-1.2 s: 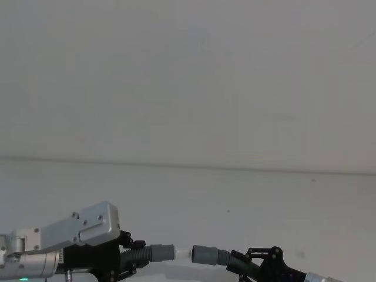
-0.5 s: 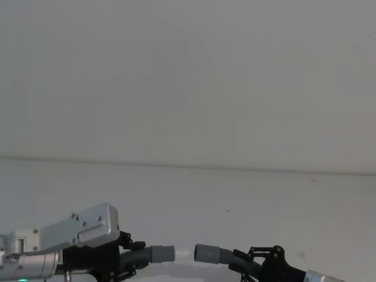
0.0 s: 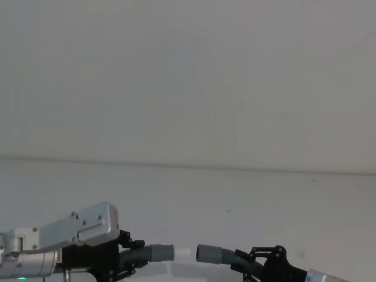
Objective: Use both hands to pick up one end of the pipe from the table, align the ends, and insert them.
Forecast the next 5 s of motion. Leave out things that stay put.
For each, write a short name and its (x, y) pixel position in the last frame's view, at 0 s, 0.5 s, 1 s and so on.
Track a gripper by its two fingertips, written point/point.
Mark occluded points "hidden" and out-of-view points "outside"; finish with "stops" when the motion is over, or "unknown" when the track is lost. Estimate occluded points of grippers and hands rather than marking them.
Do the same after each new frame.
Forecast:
gray corrugated hose with white connector: (145, 254) (147, 254) (150, 254) (151, 254) (152, 254) (152, 253) (152, 253) (152, 254) stops
gray corrugated hose with socket: (231, 259) (230, 258) (228, 258) (227, 257) (225, 257) (224, 257) (223, 258) stops
robot's left gripper: (145, 247)/(146, 261) (146, 247)/(147, 261) (149, 246)/(150, 260) (150, 246)/(152, 260) (152, 245)/(153, 259) (151, 244)/(153, 258) (151, 245)/(152, 258) (153, 246)/(154, 260) (155, 248)/(156, 262) stops
robot's right gripper: (231, 266)/(234, 256) (230, 266)/(233, 256) (228, 265)/(231, 255) (226, 264)/(229, 254) (225, 265)/(227, 255) (224, 265)/(227, 255) (223, 266)/(226, 255) (222, 267)/(224, 256) stops

